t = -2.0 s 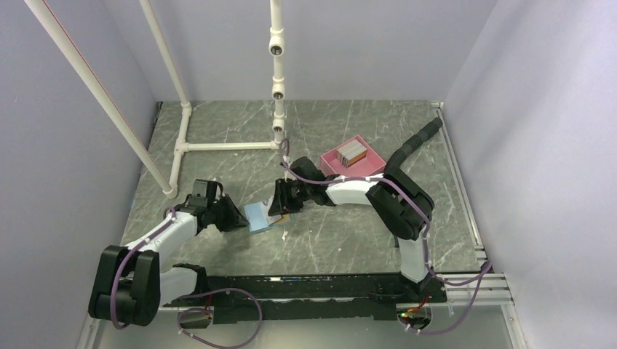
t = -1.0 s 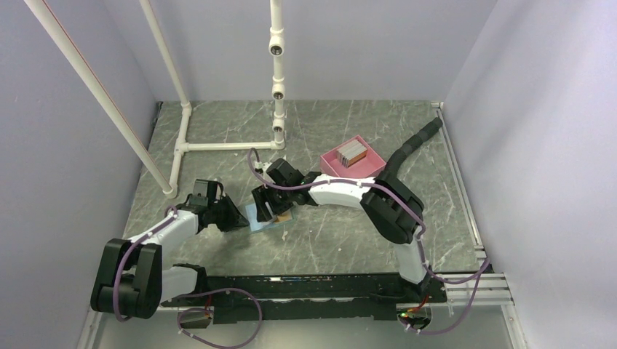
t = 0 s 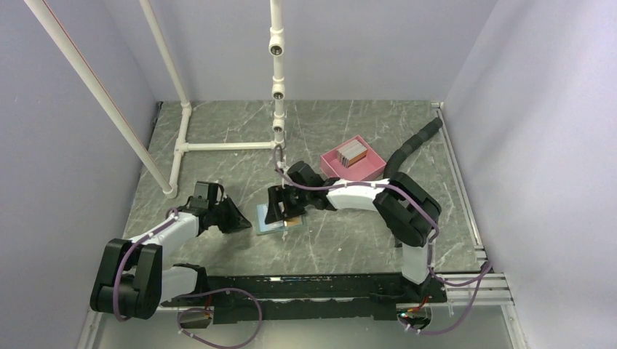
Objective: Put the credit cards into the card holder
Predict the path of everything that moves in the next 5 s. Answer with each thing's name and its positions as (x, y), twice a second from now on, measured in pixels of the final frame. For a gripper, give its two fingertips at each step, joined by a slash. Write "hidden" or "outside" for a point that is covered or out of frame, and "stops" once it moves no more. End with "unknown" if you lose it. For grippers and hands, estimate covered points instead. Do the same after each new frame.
silver card with dark stripe: (273, 218) (270, 218) (271, 217) (273, 216) (274, 214) (276, 214) (281, 213) (287, 212) (294, 212) stops
robot's left gripper: (249, 224)/(250, 224) (253, 225)/(253, 224) (250, 225)/(252, 223) (253, 222)/(258, 218) (259, 222)/(266, 215) (263, 223)/(270, 217) (269, 216)/(275, 212) (282, 212)/(289, 207) (278, 210)/(292, 203) (265, 212)/(279, 206) (263, 214)/(278, 208)
robot's right gripper: (266, 222)/(281, 218) (271, 222)/(282, 219) (273, 221)/(285, 217) (277, 220)/(281, 218) (282, 221)/(284, 221) (281, 221)/(282, 220) (280, 220)/(282, 220) (298, 205)/(303, 205) (341, 161)/(359, 167) (337, 152)/(355, 164) (343, 146)/(356, 158)

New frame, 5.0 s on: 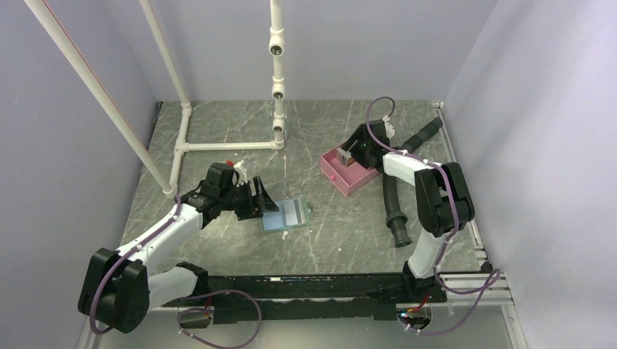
orange card: hidden hidden hidden (352, 151) (323, 160) (301, 188) (291, 204) (281, 219) stops
robot's left gripper: (263, 214)/(278, 208) (263, 214)/(278, 208) (263, 214)/(278, 208) (264, 214)/(278, 208) (279, 194)/(286, 184) (285, 189)/(289, 181) (282, 191)/(282, 191) (274, 221)/(274, 221) (274, 223)/(274, 223) (275, 218)/(275, 218) (274, 217)/(274, 217)
robot's right gripper: (343, 146)/(356, 157) (346, 147)/(353, 154) (349, 146)/(352, 149) (354, 149)/(354, 149) (330, 162)/(331, 162) (300, 185)/(300, 185) (296, 190)/(304, 192) (299, 214)/(299, 214) stops

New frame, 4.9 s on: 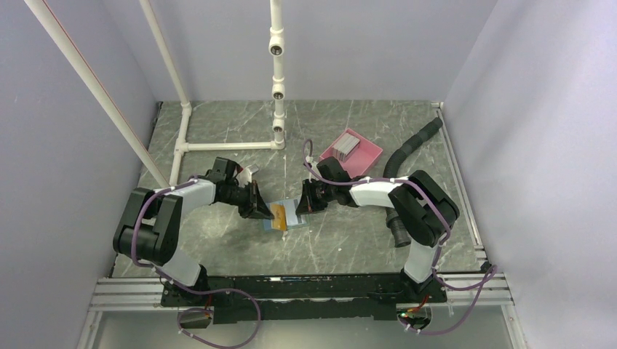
orange card: (279, 218) (280, 219) (280, 220) (280, 221) (278, 222) (279, 218) (280, 213) (281, 213) (285, 213) (291, 213) (294, 213)
robot's left gripper: (274, 217)/(274, 217) (275, 218)/(275, 218) (275, 220)/(275, 220) (274, 220)/(274, 220) (273, 222)/(273, 222) (273, 219)/(273, 219) (275, 213)/(275, 213) (275, 213)/(275, 213) (277, 214)/(277, 214) (287, 216)/(287, 216) (288, 216)/(290, 215)

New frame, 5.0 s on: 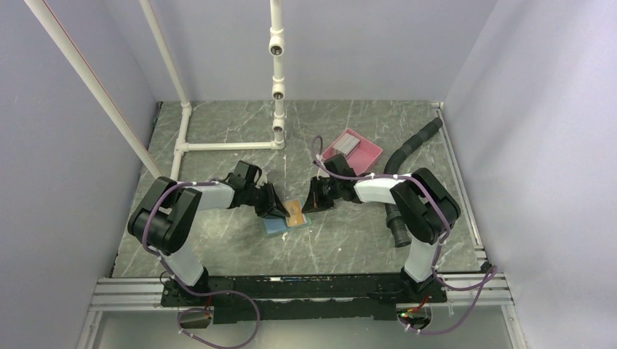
orange card: (294, 213) (296, 216) (299, 219) stops
black card: hidden hidden hidden hidden hidden hidden hidden hidden (347, 147) (348, 145) (318, 173)
robot's left gripper: (288, 216)/(290, 215) (290, 218)/(295, 214) (291, 221)/(298, 215) (294, 221)/(301, 215) (284, 212)/(297, 206) (274, 209)/(290, 204) (274, 214)/(289, 209) (274, 214)/(289, 209) (274, 215)/(289, 209) (273, 214)/(289, 209) (264, 221)/(280, 214)
robot's right gripper: (302, 211)/(303, 211) (305, 212)/(305, 212) (307, 216)/(308, 216) (308, 225)/(309, 225) (307, 197)/(325, 197) (332, 151)/(354, 161) (337, 142)/(354, 155) (340, 141)/(349, 148) (345, 144)/(346, 145) (348, 147)/(348, 147) (324, 160)/(324, 160)

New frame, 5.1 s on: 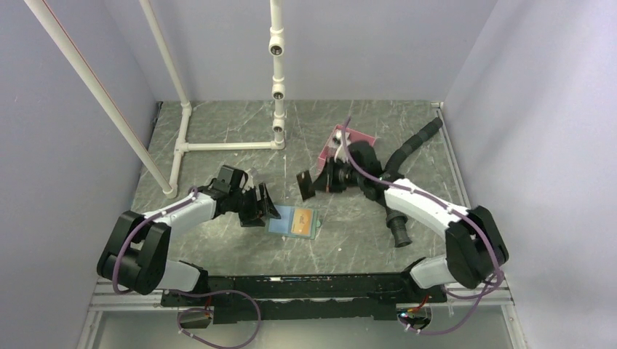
black card: (306, 185) (297, 217) (301, 222) (301, 221) (298, 219) (296, 217) (292, 216) (290, 217) (288, 219) stops
robot's left gripper: (265, 223)/(280, 216) (266, 225)/(276, 220) (267, 225)/(274, 221) (267, 225)/(274, 221) (267, 225)/(274, 222) (268, 227)/(273, 224) stops
robot's right gripper: (311, 187)/(311, 187) (302, 218)/(302, 218) (306, 222)/(307, 222) (308, 222)/(308, 222) (305, 221)/(305, 221) (301, 218)/(301, 219) (297, 217)/(298, 217) (292, 218)/(297, 218) (285, 223)/(295, 220) (281, 223)/(292, 221) (290, 222)/(295, 220)

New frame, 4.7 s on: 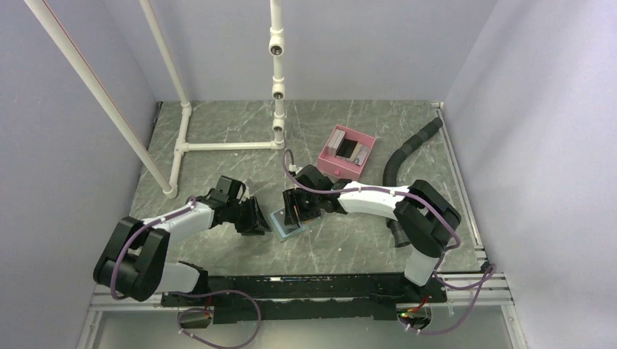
black card: (287, 222) (287, 221) (288, 221) (288, 221) (289, 220) (290, 218) (292, 215) (294, 215) (298, 214) (303, 213) (304, 213)
robot's left gripper: (264, 232)/(270, 229) (271, 227)/(278, 223) (277, 227)/(284, 220) (278, 224)/(284, 219) (278, 225)/(284, 219) (281, 223)/(286, 219) (287, 214)/(293, 210) (289, 213)/(299, 207) (297, 204)/(308, 197) (276, 200)/(290, 193) (271, 211)/(285, 205)
robot's right gripper: (286, 223)/(299, 219) (292, 221)/(293, 221) (295, 222)/(295, 222) (294, 221)/(295, 221) (294, 221)/(294, 221) (293, 221)/(294, 221) (298, 220)/(301, 220) (300, 222)/(309, 221) (318, 200)/(329, 200) (335, 142)/(359, 150) (332, 140)/(347, 149)

